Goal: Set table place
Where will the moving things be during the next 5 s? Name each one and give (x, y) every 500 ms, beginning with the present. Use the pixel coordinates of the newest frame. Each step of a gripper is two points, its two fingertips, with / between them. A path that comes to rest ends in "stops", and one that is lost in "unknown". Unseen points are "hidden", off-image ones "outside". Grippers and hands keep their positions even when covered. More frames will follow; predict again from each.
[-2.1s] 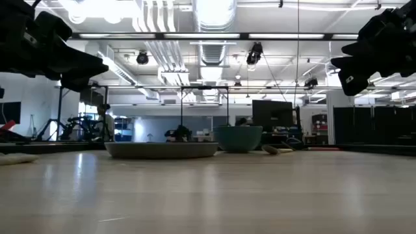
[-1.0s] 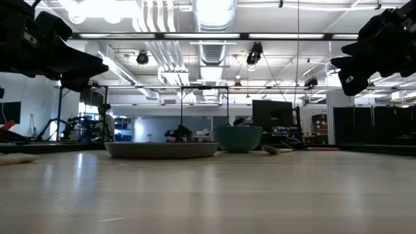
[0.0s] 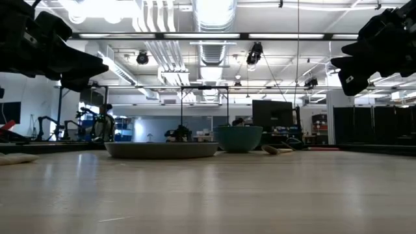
robot's left gripper: (104, 71)/(99, 67) (106, 60)/(101, 56) outside (94, 1)/outside (96, 7)/outside (118, 31)/(117, 21) (134, 40)/(135, 32) (155, 93)/(158, 89) (166, 124)/(166, 124) (159, 145)/(159, 145) (151, 151)/(151, 151)
robot's right gripper: (341, 52)/(333, 62) (332, 55)/(325, 63) (328, 29)/(322, 40) (320, 33)/(318, 44) (322, 46)/(322, 57) (319, 28)/(317, 39) (287, 34)/(289, 45) (287, 72)/(294, 78) (271, 79)/(278, 83) (262, 71)/(269, 75) (266, 76)/(272, 79)

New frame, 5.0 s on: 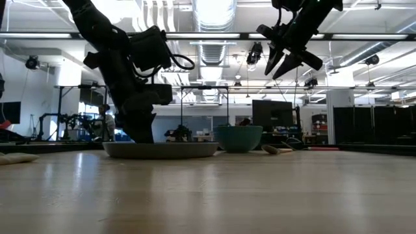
beige plate: (160, 150) (158, 152) (175, 155) (194, 157) (196, 157) (196, 157) (196, 157) (207, 158) (219, 160) (230, 161) (230, 161)
robot's left gripper: (151, 151)/(151, 151) (146, 153)/(146, 153) (180, 158)/(180, 158) (224, 130)/(224, 130) (185, 116)/(185, 116) (163, 132)/(163, 132) (156, 151)/(156, 151) (160, 153)/(160, 153) (177, 144)/(177, 144) (177, 94)/(177, 94) (150, 75)/(152, 73)
robot's right gripper: (266, 76)/(272, 79) (271, 79)/(276, 82) (287, 85)/(292, 87) (294, 83)/(299, 85) (290, 82)/(296, 83) (283, 78)/(289, 81) (283, 78)/(289, 80) (289, 81)/(295, 83) (290, 82)/(295, 83) (272, 93)/(282, 97) (254, 119)/(266, 123)

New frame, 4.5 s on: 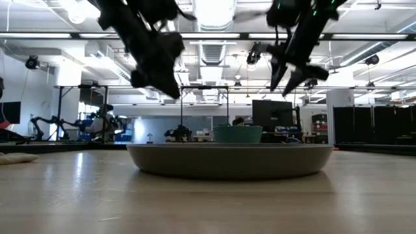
teal bowl: (238, 139) (238, 139) (239, 139) (241, 139) (243, 139) (245, 139) (246, 137) (249, 121) (243, 99) (251, 92) (233, 110)
robot's left gripper: (177, 94)/(177, 94) (150, 75)/(152, 73) (142, 76)/(143, 74) (141, 75)/(143, 73) (139, 76)/(141, 74) (134, 74)/(136, 72) (119, 80)/(121, 78) (116, 76)/(117, 74) (106, 87)/(108, 85) (105, 81)/(106, 79) (104, 82)/(105, 80)
robot's right gripper: (272, 93)/(282, 97) (254, 119)/(266, 123) (256, 133)/(267, 135) (261, 139)/(272, 140) (262, 140)/(269, 141) (264, 140)/(265, 140) (262, 135)/(262, 135) (268, 119)/(268, 119) (262, 108)/(262, 108) (272, 108)/(272, 108) (259, 127)/(259, 127)

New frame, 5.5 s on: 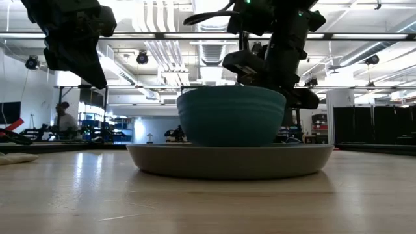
teal bowl: (231, 120) (234, 127) stops
robot's left gripper: (103, 82)/(104, 80) (108, 83)/(109, 81) (117, 82)/(119, 79) (125, 64)/(127, 59) (131, 80)/(134, 76) (134, 84)/(137, 81) (134, 84)/(137, 81) (132, 87)/(136, 84) stops
robot's right gripper: (259, 132)/(259, 133) (250, 120)/(260, 125) (261, 107)/(272, 111) (295, 121)/(303, 120) (305, 132)/(309, 130) (315, 145)/(316, 143) (313, 150)/(314, 149) (311, 150)/(312, 149) (310, 150)/(311, 149) (320, 150)/(322, 150) (311, 153)/(313, 153)

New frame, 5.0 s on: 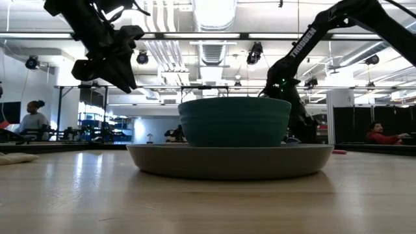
red-handled fork: (319, 150) (326, 143) (340, 133) (357, 142) (358, 157) (354, 161) stops
robot's left gripper: (131, 88)/(134, 85) (130, 84)/(134, 81) (129, 80)/(132, 77) (125, 77)/(126, 73) (120, 69)/(122, 65) (119, 67)/(121, 62) (120, 67)/(121, 62) (121, 67)/(123, 62) (122, 68)/(125, 63) (122, 69)/(125, 65) (120, 76)/(122, 72)
robot's right gripper: (311, 153)/(313, 153) (312, 146)/(313, 146) (337, 132)/(339, 132) (349, 139)/(352, 139) (346, 159)/(351, 159) (336, 147)/(347, 149) (290, 116)/(298, 117) (283, 135)/(289, 137) (271, 144)/(283, 145) (276, 153)/(286, 153) (269, 152)/(270, 152)

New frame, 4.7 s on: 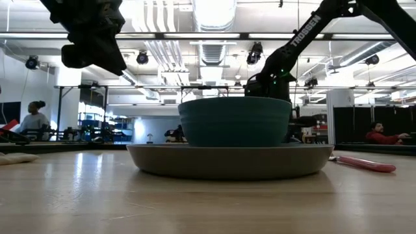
wooden-handled spoon: hidden hidden (212, 83) (212, 79) (212, 75) (212, 75) (213, 80) stops
robot's left gripper: (122, 70)/(125, 66) (120, 77)/(123, 73) (134, 62)/(136, 57) (156, 65)/(161, 52) (167, 72)/(171, 58) (177, 74)/(180, 62) (177, 67)/(179, 61) (177, 73)/(179, 63) (177, 75)/(180, 65) (178, 73)/(180, 67) (178, 73)/(179, 69)
robot's right gripper: (277, 153)/(283, 154) (249, 141)/(251, 141) (217, 102)/(218, 103) (204, 74)/(205, 75) (206, 74)/(206, 75) (206, 74)/(207, 75) (208, 83)/(209, 83) stops

